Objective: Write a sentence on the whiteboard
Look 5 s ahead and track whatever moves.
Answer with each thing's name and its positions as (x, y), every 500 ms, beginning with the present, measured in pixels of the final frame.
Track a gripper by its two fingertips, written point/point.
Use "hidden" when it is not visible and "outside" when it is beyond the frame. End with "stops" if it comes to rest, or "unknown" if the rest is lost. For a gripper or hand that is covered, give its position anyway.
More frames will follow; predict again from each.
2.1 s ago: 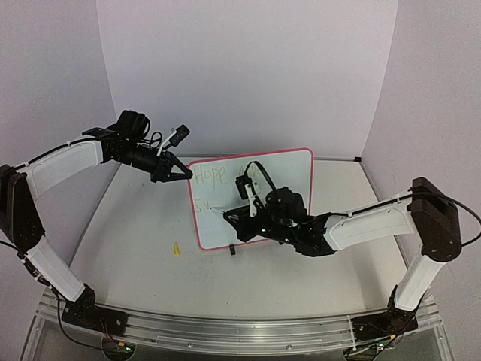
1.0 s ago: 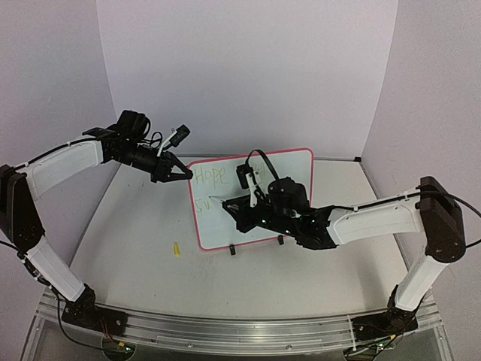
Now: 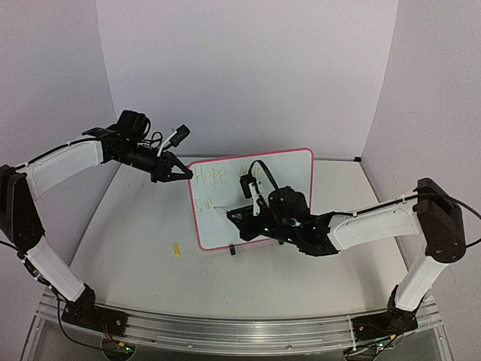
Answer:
white marker pen: (228, 213) (227, 207) (230, 206) (233, 201) (229, 199) (230, 200) (234, 212) (234, 209) (234, 206) (236, 205) (238, 203)
right gripper: (227, 216)/(228, 212) (225, 211)/(227, 207) (228, 209)/(230, 206) (231, 205)/(232, 201) (227, 203)/(229, 199) (229, 204)/(230, 200) (233, 215)/(234, 211) (232, 213)/(234, 209) (232, 210)/(234, 206) (234, 208)/(235, 205) (236, 207)/(238, 203)

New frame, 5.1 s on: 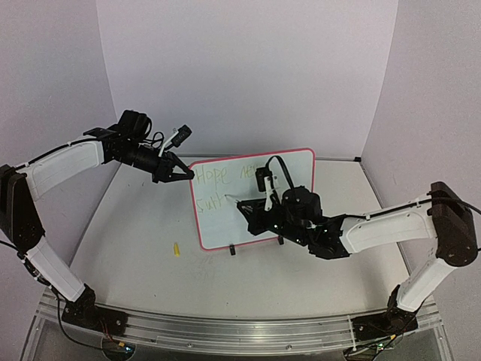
white marker pen: (239, 203) (242, 205) (240, 209) (241, 205) (244, 203) (242, 205) (239, 207) (240, 209) (245, 209) (251, 202) (248, 201)
right gripper: (237, 206)/(238, 202) (240, 209)/(242, 205) (238, 212)/(239, 209) (240, 209)/(241, 205) (243, 207)/(244, 203) (240, 209)/(242, 205) (238, 211)/(239, 207) (239, 212)/(240, 208) (243, 213)/(245, 209) (249, 206)/(251, 202) (246, 205)/(247, 201)

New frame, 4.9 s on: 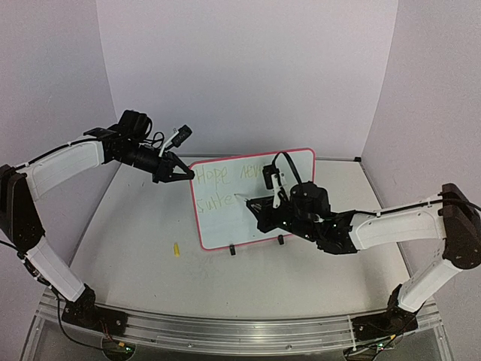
white marker pen: (248, 201) (248, 203) (249, 209) (248, 207) (249, 205) (251, 205) (254, 205) (255, 208) (259, 207) (267, 204) (268, 201)
right gripper: (246, 205)/(247, 201) (246, 207)/(247, 203) (246, 213)/(248, 209) (246, 211)/(247, 207) (246, 209)/(248, 205) (249, 209)/(250, 205) (252, 208)/(253, 205) (253, 211)/(255, 207) (256, 211)/(258, 207) (265, 207)/(267, 203) (266, 204)/(267, 201)

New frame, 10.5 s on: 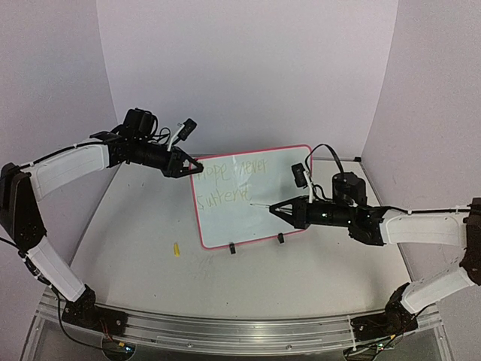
white marker pen: (271, 207) (269, 202) (268, 199) (269, 199) (270, 198) (272, 198) (271, 196) (270, 200) (274, 201) (277, 194) (277, 195)
right gripper: (269, 211)/(270, 207) (268, 205)/(268, 202) (267, 202)/(268, 198) (267, 201)/(268, 197) (269, 201)/(269, 197) (271, 201)/(271, 197) (270, 199)/(271, 195) (269, 203)/(270, 199) (272, 204)/(273, 201) (276, 197)/(276, 193) (275, 198)/(276, 194)

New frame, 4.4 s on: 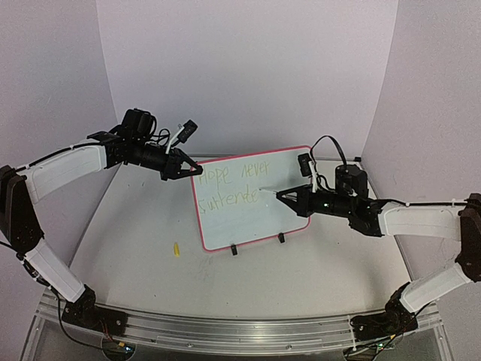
white marker pen: (277, 194) (277, 194) (278, 198) (280, 202) (281, 201) (282, 194) (286, 188) (289, 190) (289, 192) (284, 195) (290, 193)
right gripper: (276, 197)/(277, 193) (275, 197)/(276, 193) (277, 201)/(278, 197) (279, 205)/(280, 201) (280, 204)/(281, 201) (280, 198)/(281, 194) (285, 191)/(286, 187) (288, 193)/(289, 189) (287, 195)/(289, 191) (282, 198)/(283, 195) (287, 196)/(289, 193)

